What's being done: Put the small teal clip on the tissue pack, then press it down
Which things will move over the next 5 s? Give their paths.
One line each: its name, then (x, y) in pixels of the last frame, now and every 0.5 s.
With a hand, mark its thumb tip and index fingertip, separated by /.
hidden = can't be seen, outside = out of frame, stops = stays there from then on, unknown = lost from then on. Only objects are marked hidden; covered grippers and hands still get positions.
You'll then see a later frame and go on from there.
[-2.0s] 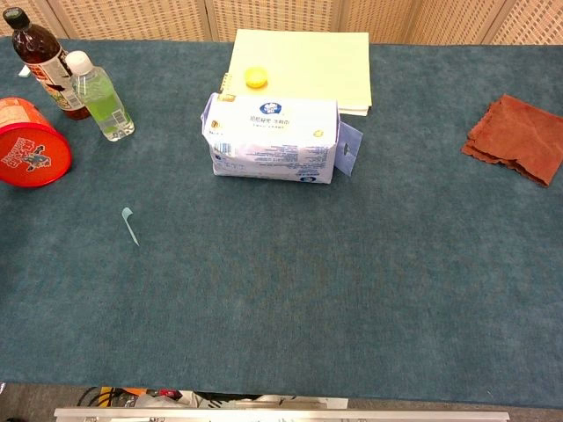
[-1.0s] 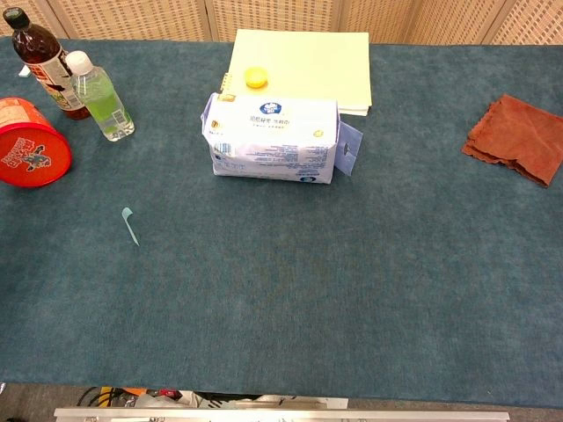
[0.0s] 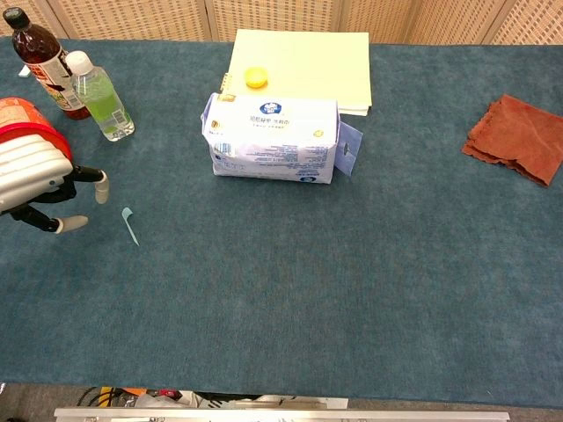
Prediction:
small teal clip: (130, 225) (130, 225) (130, 225) (130, 225) (130, 225) (130, 225) (129, 227) (129, 229) (129, 230) (131, 231) (121, 208)
left robot hand: (87, 220)/(102, 201) (114, 235)/(130, 221) (121, 235)/(135, 222) (121, 235)/(135, 222) (123, 238)/(136, 226) (126, 238)/(133, 228) (130, 239)/(132, 231) (132, 240)/(131, 232) (134, 241)/(132, 234) (136, 239)/(134, 232) (128, 217)/(121, 212)

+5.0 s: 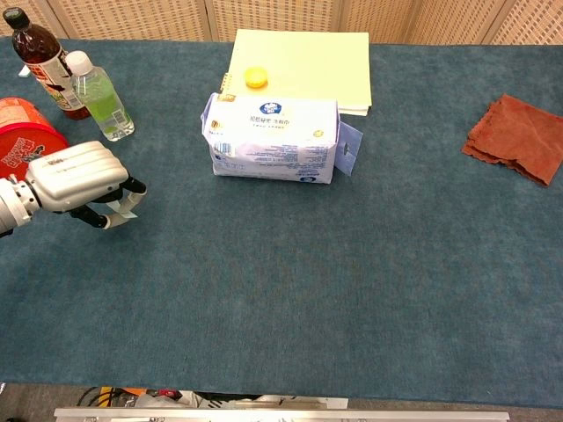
small teal clip: (121, 208) (139, 150) (183, 116) (222, 117) (249, 121) stops
left robot hand: (128, 217)/(121, 212) (149, 161)/(141, 155) (195, 126)/(185, 119) (234, 124)/(225, 117) (260, 127)/(253, 121) (265, 128)/(258, 122) (260, 128)/(252, 122) (260, 128)/(252, 122) (262, 129)/(264, 113) (256, 125)/(279, 86) (219, 110)/(241, 64)

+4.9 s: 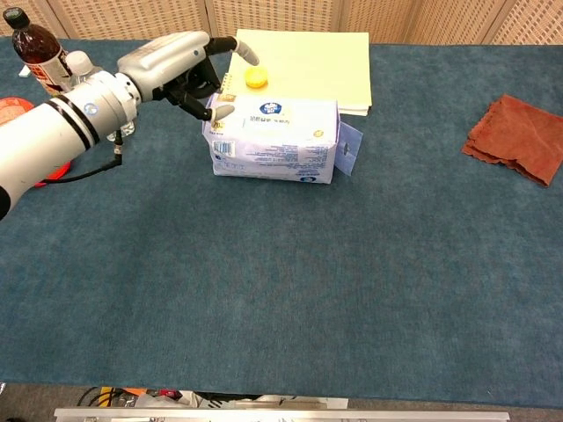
left robot hand: (234, 108)/(257, 63) (157, 118)/(179, 68) (123, 139)/(146, 86) (104, 154)/(127, 99) (96, 152)/(117, 97) (90, 151)/(110, 94) (87, 150)/(107, 93) (84, 150)/(102, 92) (81, 150)/(99, 91) (79, 151)/(97, 91) (76, 152)/(93, 92)
right robot hand: outside (561, 31)/(530, 14) (457, 59)/(407, 46) (368, 79)/(312, 74) (315, 91)/(271, 94) (293, 106)/(259, 112) (280, 115)/(246, 122) (268, 122)/(237, 130) (266, 125)/(235, 132) stops

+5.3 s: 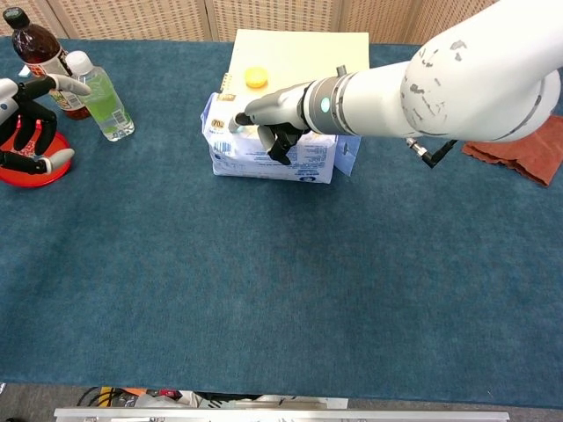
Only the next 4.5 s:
left robot hand: (74, 152)/(91, 92) (74, 152)/(91, 92) (73, 152)/(90, 92) (73, 152)/(90, 92) (72, 151)/(88, 92) (66, 151)/(82, 90) (66, 151)/(82, 90) (67, 151)/(83, 91) (40, 145)/(52, 83) (10, 139)/(17, 75)
right robot hand: (262, 127)/(231, 132) (264, 130)/(232, 135) (267, 123)/(235, 128) (273, 125)/(241, 129) (268, 123)/(236, 128) (263, 124)/(232, 129) (267, 123)/(236, 129) (274, 121)/(243, 128) (390, 100)/(357, 73) (531, 83)/(500, 17)

